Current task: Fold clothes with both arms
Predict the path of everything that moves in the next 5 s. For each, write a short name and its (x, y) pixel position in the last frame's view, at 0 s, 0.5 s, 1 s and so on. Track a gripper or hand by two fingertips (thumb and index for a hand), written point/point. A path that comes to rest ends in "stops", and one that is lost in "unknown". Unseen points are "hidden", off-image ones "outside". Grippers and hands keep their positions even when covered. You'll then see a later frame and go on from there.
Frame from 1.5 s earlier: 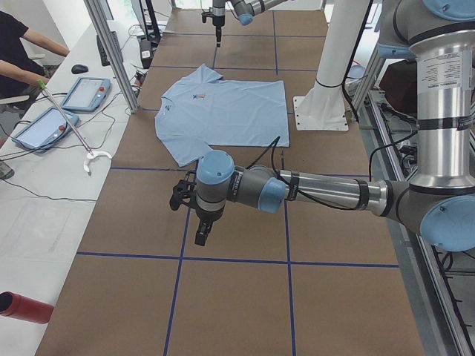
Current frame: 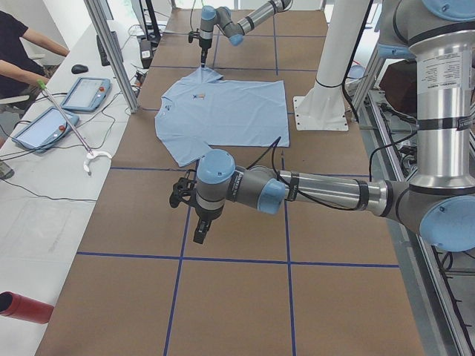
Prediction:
robot's left gripper: (200, 239)/(210, 215) (200, 239)/(210, 215) (202, 235)/(211, 211) (203, 230)/(213, 206) (188, 200)/(197, 178) (181, 173)/(184, 154) (181, 168)/(182, 153) (182, 169)/(183, 157) (180, 163)/(181, 161) (179, 140)/(179, 140) (189, 116)/(189, 116)
robot's right gripper: (203, 68)/(204, 62) (203, 65)/(203, 65) (197, 77)/(197, 77) (192, 93)/(192, 93) (195, 100)/(197, 95) (204, 87)/(207, 82) (211, 77)/(213, 73) stops

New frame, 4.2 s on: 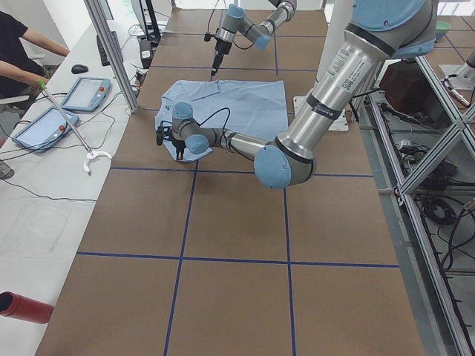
robot's left gripper: (180, 159)/(180, 159) (183, 129)/(183, 129) (189, 115)/(189, 114) (197, 107)/(196, 95) (205, 104)/(203, 90) (205, 106)/(204, 92) (206, 107)/(204, 93) (206, 106)/(204, 92) (206, 106)/(204, 92) (212, 106)/(209, 92) (247, 120)/(242, 106)
robot's right gripper: (212, 76)/(214, 73) (212, 77)/(215, 73) (213, 77)/(215, 73) (232, 79)/(236, 76) (262, 87)/(268, 81) (276, 87)/(282, 81) (277, 86)/(283, 80) (280, 86)/(283, 82) stops

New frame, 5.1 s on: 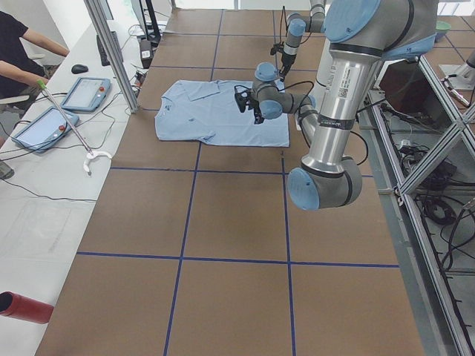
light blue t-shirt: (222, 113) (222, 113) (222, 113) (222, 113) (222, 113) (222, 113) (224, 109) (217, 109) (208, 111) (202, 112) (199, 113)
robot's left gripper: (255, 124)/(250, 111) (276, 140)/(269, 130) (283, 144)/(276, 134) (289, 146)/(282, 138) (289, 146)/(283, 140) (286, 141)/(286, 141) (292, 119)/(292, 119) (266, 114)/(266, 114) (221, 122)/(221, 122) (193, 130)/(193, 130) (181, 136)/(181, 135)
robot's right gripper: (281, 82)/(281, 82) (278, 79)/(278, 79) (278, 80)/(278, 79) (279, 80)/(279, 80) (278, 80)/(278, 79) (278, 79)/(278, 79) (282, 68)/(282, 68) (257, 66)/(257, 66) (214, 67)/(214, 67) (193, 73)/(193, 73) (187, 78)/(187, 78)

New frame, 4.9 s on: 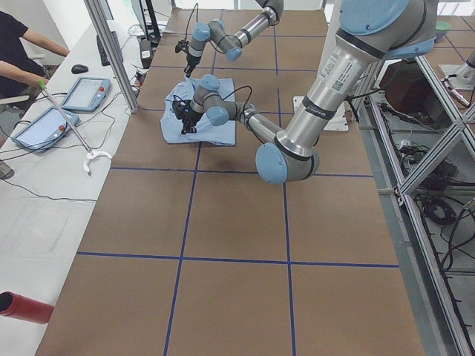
light blue t-shirt: (200, 113) (198, 113) (198, 113) (198, 113) (198, 113) (198, 113) (207, 109) (219, 103) (231, 96) (242, 93) (253, 91)
robot's left gripper: (183, 134)/(182, 134) (179, 139)/(179, 138) (179, 141)/(178, 137) (180, 130)/(179, 125) (183, 126)/(182, 121) (183, 126)/(182, 122) (183, 127)/(182, 122) (183, 127)/(182, 122) (184, 123)/(183, 118) (198, 113)/(196, 107) (227, 113)/(224, 105)
robot's right gripper: (188, 77)/(188, 77) (186, 78)/(186, 78) (187, 79)/(188, 78) (191, 78)/(194, 75) (216, 79)/(221, 76) (225, 82)/(230, 78) (228, 82)/(230, 80) (231, 78)/(231, 78) (258, 64)/(258, 63) (298, 64)/(298, 63) (287, 65)/(289, 61)

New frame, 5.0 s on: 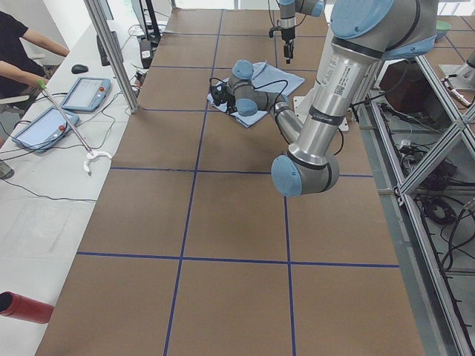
light blue t-shirt: (253, 91) (253, 91) (251, 93) (247, 96) (241, 101) (221, 111) (205, 119) stops
robot's left gripper: (226, 112)/(223, 105) (247, 124)/(242, 116) (248, 127)/(244, 120) (246, 125)/(246, 125) (213, 122)/(213, 122) (167, 121)/(167, 121) (161, 116)/(160, 112) (185, 113)/(183, 105) stops
robot's right gripper: (287, 65)/(290, 61) (239, 59)/(246, 56) (231, 58)/(238, 56) (230, 59)/(238, 56) (229, 58)/(236, 56) (228, 59)/(235, 58) (229, 69)/(235, 67) (230, 90)/(234, 85) (240, 102)/(237, 92) (245, 106)/(239, 95) (244, 104)/(238, 93)

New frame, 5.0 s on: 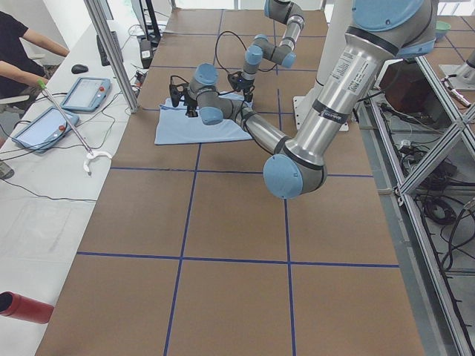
light blue t-shirt: (204, 119) (205, 117) (206, 116) (206, 116) (206, 116) (206, 116) (208, 116) (219, 113) (230, 109) stops
human hand on the left: (47, 79)/(46, 85) (47, 79)/(46, 85) (47, 79)/(46, 85) (47, 79)/(46, 85) (38, 64)/(38, 67) (24, 42)/(27, 41) (13, 24)/(18, 20) (13, 23)/(20, 21) stops
robot's left gripper: (187, 115)/(185, 106) (187, 115)/(185, 106) (188, 115)/(186, 105) (188, 115)/(186, 105) (188, 115)/(186, 105) (188, 115)/(186, 105) (188, 115)/(186, 105) (207, 114)/(203, 104) (246, 120)/(240, 110) (278, 129)/(271, 121) (283, 131)/(276, 124)
robot's right gripper: (244, 104)/(238, 93) (244, 86)/(237, 75) (243, 82)/(237, 71) (242, 92)/(244, 82) (242, 96)/(247, 90) (243, 96)/(246, 93) (244, 94)/(244, 93) (256, 90)/(256, 90) (271, 92)/(271, 92) stops

